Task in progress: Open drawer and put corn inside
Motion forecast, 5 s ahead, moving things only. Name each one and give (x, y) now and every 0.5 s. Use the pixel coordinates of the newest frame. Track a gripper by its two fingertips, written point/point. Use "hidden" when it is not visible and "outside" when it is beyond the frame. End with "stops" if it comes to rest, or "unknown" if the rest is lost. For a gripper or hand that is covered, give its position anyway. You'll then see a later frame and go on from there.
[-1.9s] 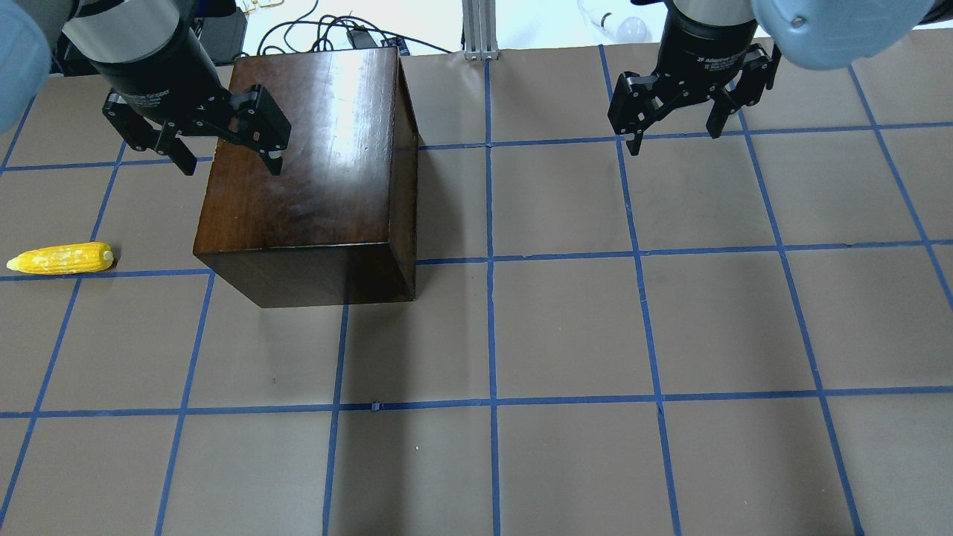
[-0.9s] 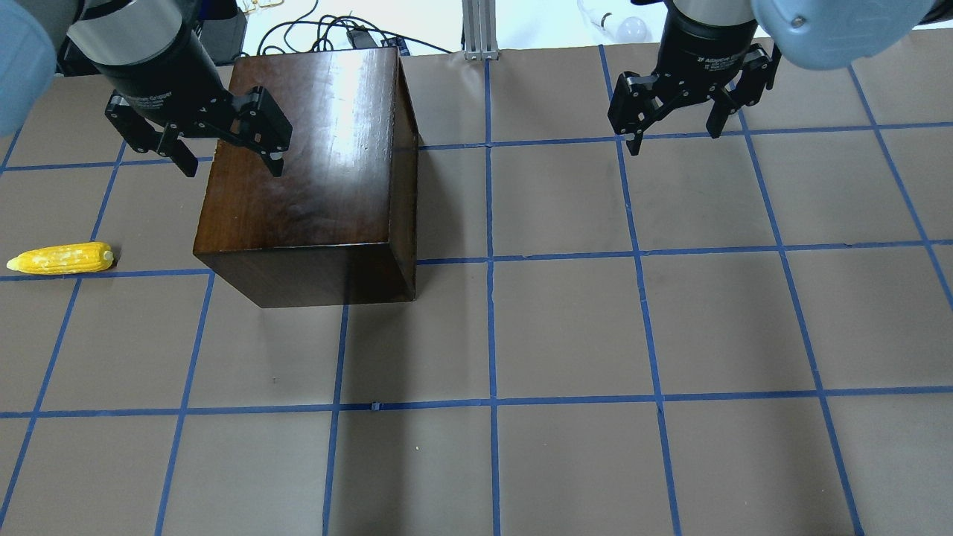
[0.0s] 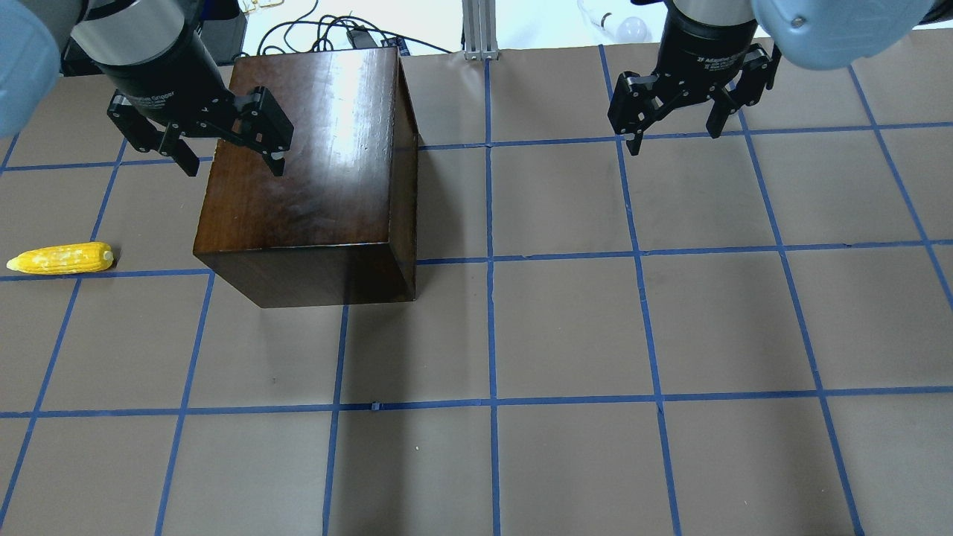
robot's left gripper: (200, 170)/(278, 169) (197, 166)/(275, 165) (193, 161)/(271, 160) (140, 158)/(214, 158) (82, 160)/(148, 152) (96, 175)/(145, 161) (145, 185)/(184, 168) (172, 192)/(207, 174) (182, 192)/(216, 174) (195, 193)/(228, 176) (200, 196)/(233, 179)

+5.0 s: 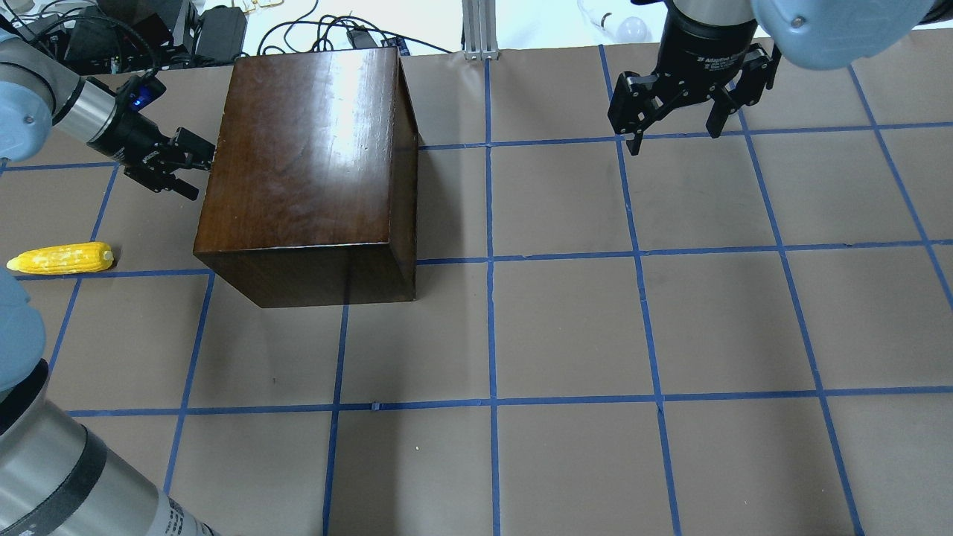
light wooden drawer with dark front: hidden hidden hidden (259, 174) (245, 175) (231, 176) (217, 177) (205, 179) (199, 179) stops
robot's left gripper: (200, 196)/(233, 179) (203, 201)/(236, 185) (197, 197)/(230, 182) (177, 195)/(215, 183) (165, 194)/(203, 183) (147, 193)/(186, 181) (129, 195)/(167, 182) (119, 195)/(158, 181) (110, 191)/(149, 178) (99, 188)/(138, 175) (56, 171)/(101, 161)

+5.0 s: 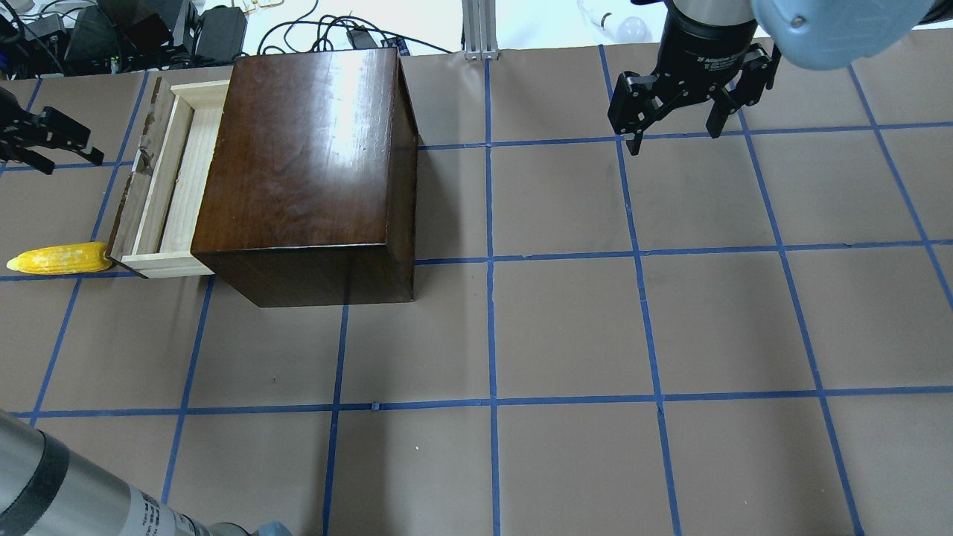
robot's left gripper: (55, 170)/(101, 161) outside/(38, 163) outside/(17, 187) outside/(22, 213) (21, 202)/(35, 235) (48, 223)/(47, 265) (65, 235)/(52, 278) (74, 237)/(59, 279) (74, 245)/(62, 276) (72, 254)/(67, 268) (58, 240)/(56, 253)

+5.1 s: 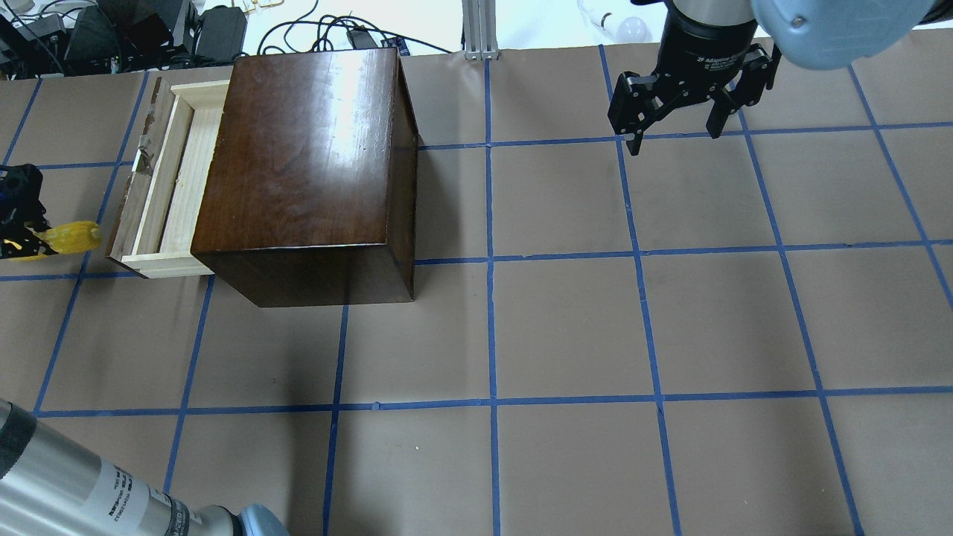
yellow corn cob: (51, 241) (18, 199) (17, 165) (70, 137) (137, 131) (166, 153) (182, 171) (195, 174) stops
robot's left gripper: (47, 232)/(47, 246) (11, 202)/(17, 213) (12, 167)/(24, 173) (71, 133)/(88, 134) (138, 128)/(155, 127) (165, 154)/(181, 152) (166, 160)/(188, 158) (135, 147)/(190, 141) (127, 123)/(190, 118) (186, 124)/(255, 120) (214, 161)/(287, 162)

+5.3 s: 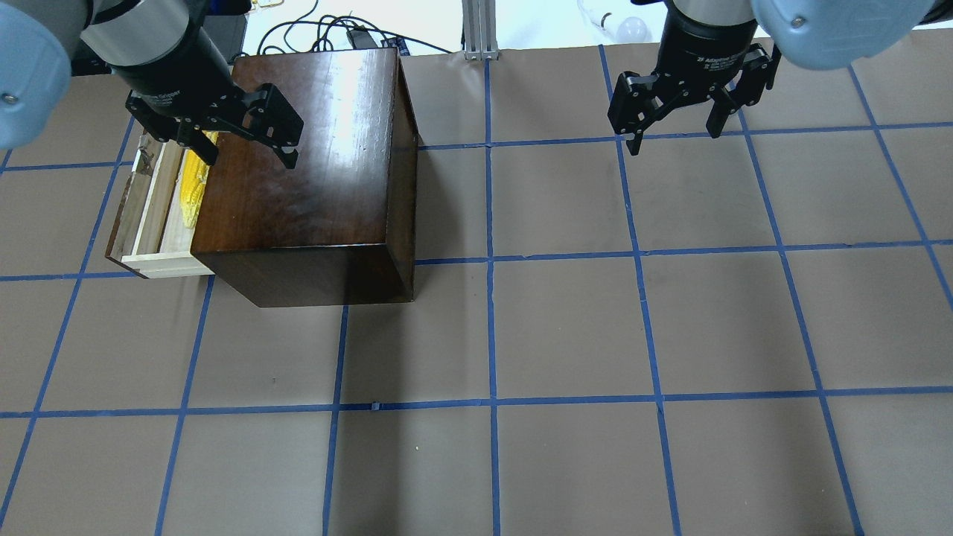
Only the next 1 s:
robot's left gripper: (218, 159)/(291, 161) (205, 148)/(279, 149) (198, 154)/(274, 152)

